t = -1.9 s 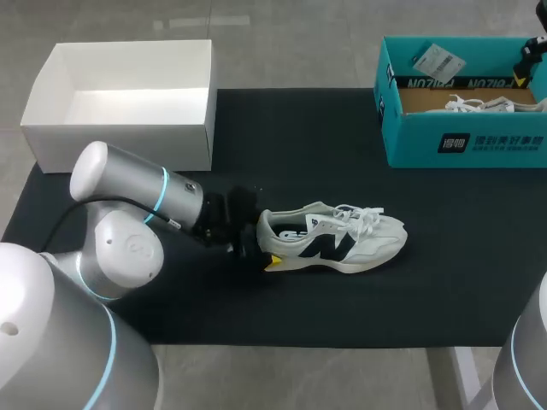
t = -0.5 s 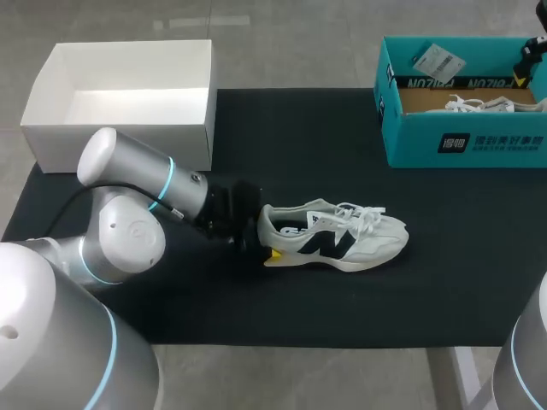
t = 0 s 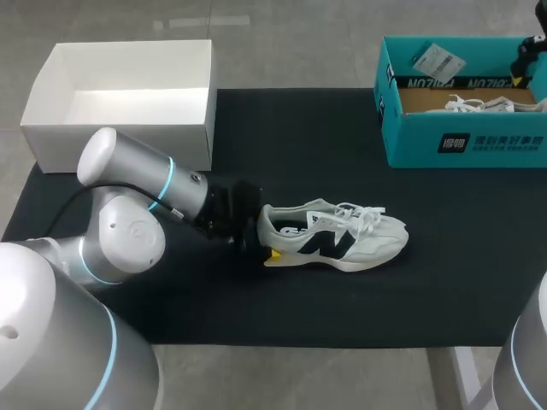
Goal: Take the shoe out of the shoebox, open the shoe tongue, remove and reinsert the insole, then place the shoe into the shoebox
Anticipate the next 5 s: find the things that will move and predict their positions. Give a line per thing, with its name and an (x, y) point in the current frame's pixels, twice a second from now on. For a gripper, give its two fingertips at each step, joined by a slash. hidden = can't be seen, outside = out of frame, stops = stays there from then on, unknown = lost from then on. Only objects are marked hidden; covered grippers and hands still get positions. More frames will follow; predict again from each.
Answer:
right gripper: (516, 85)/(545, 93) (467, 91)/(520, 95) (413, 129)/(466, 133) (388, 145)/(436, 148) (376, 152)/(425, 154) (329, 183)/(379, 187) (293, 199)/(347, 203) (289, 205)/(344, 209) (284, 217)/(338, 220) (294, 221)/(345, 222) (297, 224)/(348, 222)

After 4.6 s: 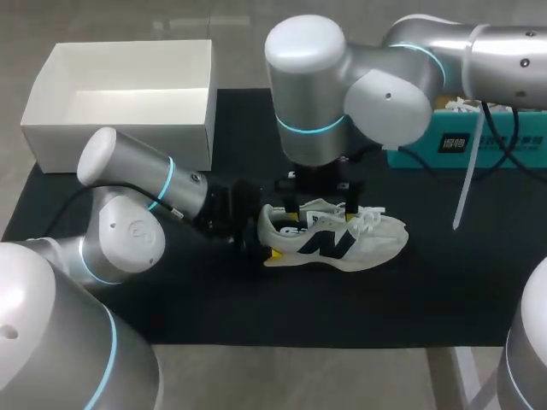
right gripper: (297, 221)/(348, 222) (297, 225)/(347, 223) (298, 228)/(347, 223) (299, 230)/(348, 224) (306, 227)/(354, 220) (316, 222)/(362, 214) (336, 215)/(363, 212) (360, 212)/(368, 212) (367, 213)/(372, 213) (370, 214)/(374, 214) (372, 216)/(376, 217)

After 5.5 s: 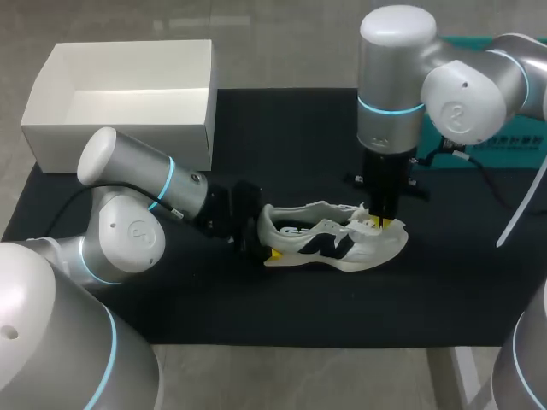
right gripper: (379, 227)/(383, 228) (379, 231)/(394, 236) (379, 217)/(414, 228) (373, 199)/(426, 209) (348, 199)/(403, 190) (345, 208)/(385, 187) (348, 209)/(369, 182) (336, 201)/(348, 174) (318, 194)/(329, 169) (314, 204)/(324, 178) (309, 213)/(320, 186)

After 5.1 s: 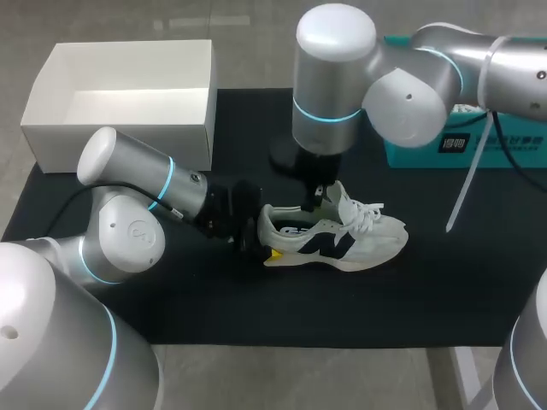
white sneaker with black logo: (332, 235) (332, 235) (332, 235) (332, 234) (332, 233) (332, 233) (332, 235) (332, 234) (332, 231) (331, 227) (330, 219)
black insole with white logo: (332, 237) (332, 237) (332, 236) (332, 235) (332, 235) (332, 235) (331, 236) (331, 235) (330, 221) (330, 204) (331, 187)
right gripper: (309, 215)/(319, 188) (311, 225)/(320, 197) (313, 232)/(321, 206) (314, 232)/(321, 210) (316, 232)/(321, 215) (318, 232)/(322, 220) (315, 233)/(317, 226) (316, 228)/(318, 223) (316, 208)/(319, 203) (318, 184)/(321, 180) (326, 166)/(328, 161)

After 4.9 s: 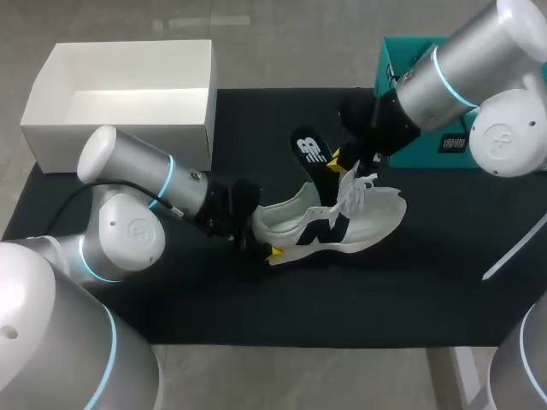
white sneaker with black logo: (330, 219) (331, 220) (331, 221) (331, 222) (332, 227) stops
black insole with white logo: (332, 186) (329, 188) (322, 186) (315, 185) (307, 177) (303, 157) (306, 138) (313, 126) (306, 116) (299, 108) (301, 115)
right gripper: (327, 166)/(329, 161) (323, 166)/(326, 161) (315, 164)/(317, 160) (306, 163)/(309, 159) (299, 157)/(301, 153) (294, 134)/(297, 129) (298, 114)/(301, 110) (307, 104)/(309, 100) (300, 95)/(303, 91) (300, 84)/(302, 79) (304, 88)/(306, 84)

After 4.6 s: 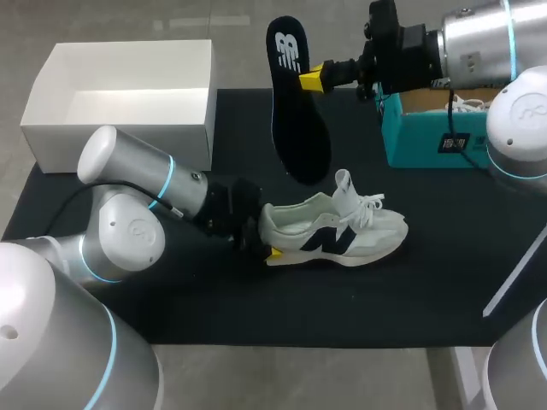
black insole with white logo: (297, 106) (301, 117) (305, 128) (310, 144) (319, 177) (326, 199) (333, 213) (339, 210) (354, 202) stops
right gripper: (300, 81)/(303, 77) (305, 90)/(307, 86) (310, 99)/(312, 96) (317, 113)/(319, 111) (330, 147)/(332, 145) (338, 168)/(340, 166) (345, 183)/(348, 181) (351, 180)/(354, 179) (366, 171)/(368, 169) stops

